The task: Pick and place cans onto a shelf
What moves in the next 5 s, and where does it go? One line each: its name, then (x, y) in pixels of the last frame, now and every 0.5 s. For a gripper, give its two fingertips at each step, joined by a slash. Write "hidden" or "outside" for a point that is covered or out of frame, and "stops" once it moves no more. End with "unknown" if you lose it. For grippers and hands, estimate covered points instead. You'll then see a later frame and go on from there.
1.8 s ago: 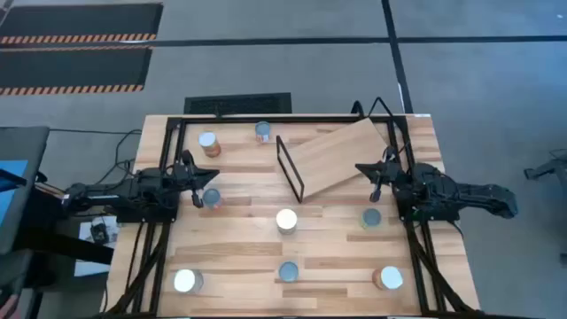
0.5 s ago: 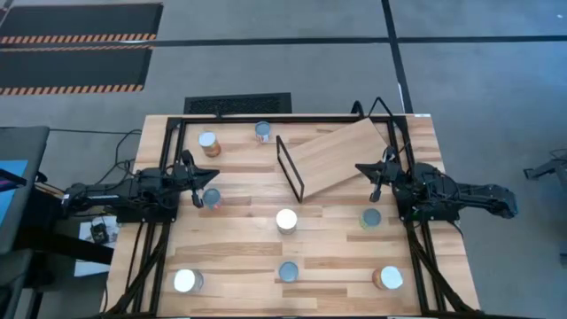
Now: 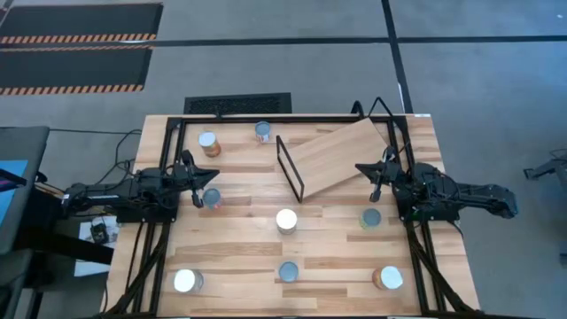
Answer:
small can with pink label: (213, 199) (213, 199) (213, 199) (213, 199) hidden hidden hidden (275, 173) (309, 145) stops
robot's left gripper: (220, 172)/(220, 172) (220, 171)/(220, 171) (224, 171)/(224, 171) (234, 177)/(234, 177) (222, 198)/(223, 199) (216, 197)/(221, 204) (220, 201)/(220, 202) (263, 184)/(263, 184) (304, 150)/(304, 150) (309, 152)/(309, 152) (304, 150)/(304, 150)

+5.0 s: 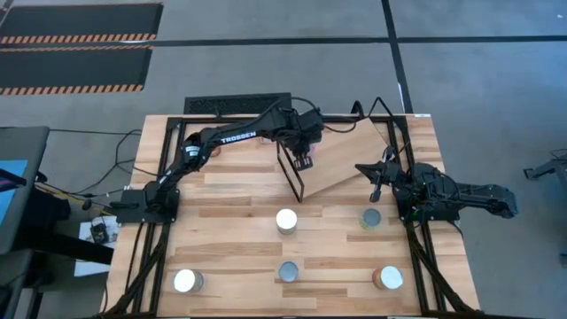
robot's left gripper: (304, 150)/(304, 150) (303, 151)/(303, 151) (304, 151)/(304, 152) (303, 156)/(303, 156) (301, 152)/(301, 154) (302, 149)/(302, 152) (305, 133)/(305, 133) (313, 141)/(313, 141) (295, 150)/(295, 150) (269, 172)/(269, 172) (265, 178)/(265, 178)

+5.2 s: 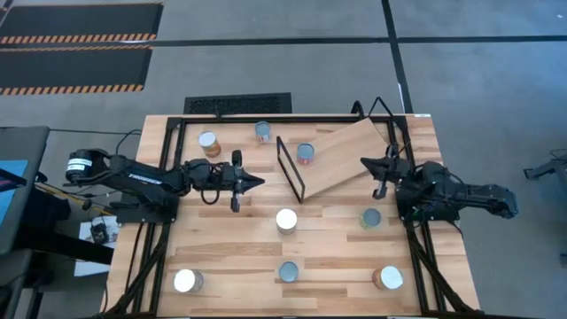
tall can with orange label: (387, 278) (387, 278) (387, 278) hidden hidden hidden hidden hidden hidden (330, 144) (327, 144)
robot's right gripper: (361, 159)/(361, 158) (349, 187)/(349, 187) (353, 234)/(353, 234) (379, 276)/(379, 275) (382, 288)/(388, 281) (381, 283)/(387, 277) (380, 282)/(384, 278) (375, 273)/(375, 272) (353, 223)/(353, 223) (342, 157)/(342, 156) (333, 144)/(333, 144)

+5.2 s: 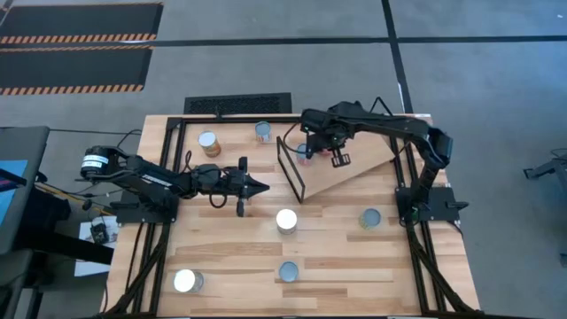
robot's left gripper: (270, 188)/(270, 188) (270, 188)/(270, 188) (270, 188)/(270, 188) (270, 188)/(270, 188) (270, 187)/(270, 187) (270, 188)/(270, 188) (272, 169)/(272, 169) (253, 139)/(253, 139) (263, 133)/(264, 138) (262, 133)/(263, 140) (262, 138)/(263, 138)
robot's right gripper: (332, 144)/(332, 144) (330, 143)/(330, 142) (330, 145)/(330, 144) (328, 146)/(328, 144) (329, 142)/(328, 136) (335, 152)/(335, 152) (339, 168)/(339, 168) stops

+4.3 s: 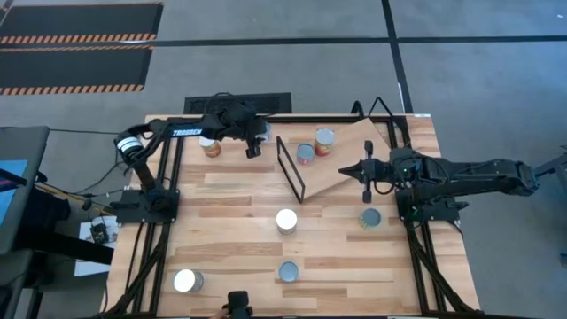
small can with white and red label: (263, 132) (261, 134) (258, 136) (261, 158) (288, 222) (329, 239) (327, 239) (324, 241) stops
robot's left gripper: (263, 132)/(264, 139) (262, 135)/(263, 138) (260, 138)/(260, 138) (259, 165)/(259, 165) (282, 231)/(282, 231) (325, 249)/(325, 249) (327, 247)/(327, 247) (323, 248)/(323, 249) (321, 242)/(320, 246) (299, 240)/(299, 241) (270, 212)/(270, 212)
robot's right gripper: (339, 171)/(339, 170) (339, 171)/(339, 170) (339, 171)/(339, 170) (345, 170)/(345, 170) (347, 171)/(347, 171) (347, 172)/(347, 172) (347, 172)/(347, 172) (347, 176)/(347, 175) (347, 176)/(347, 175) (339, 193)/(339, 193) (332, 234)/(331, 232)

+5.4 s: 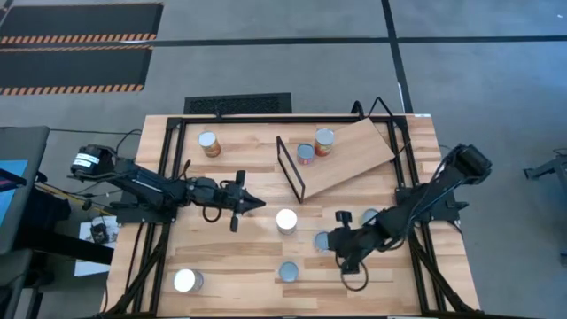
small can with white and red label: (323, 242) (323, 242) (323, 242) (323, 229) hidden hidden hidden hidden hidden hidden hidden
robot's right gripper: (328, 250)/(327, 243) (326, 252)/(325, 241) (329, 254)/(328, 244) (324, 248)/(324, 247) (340, 183)/(340, 183) (344, 146)/(345, 146) (340, 142)/(341, 141) (339, 140)/(339, 139) stops

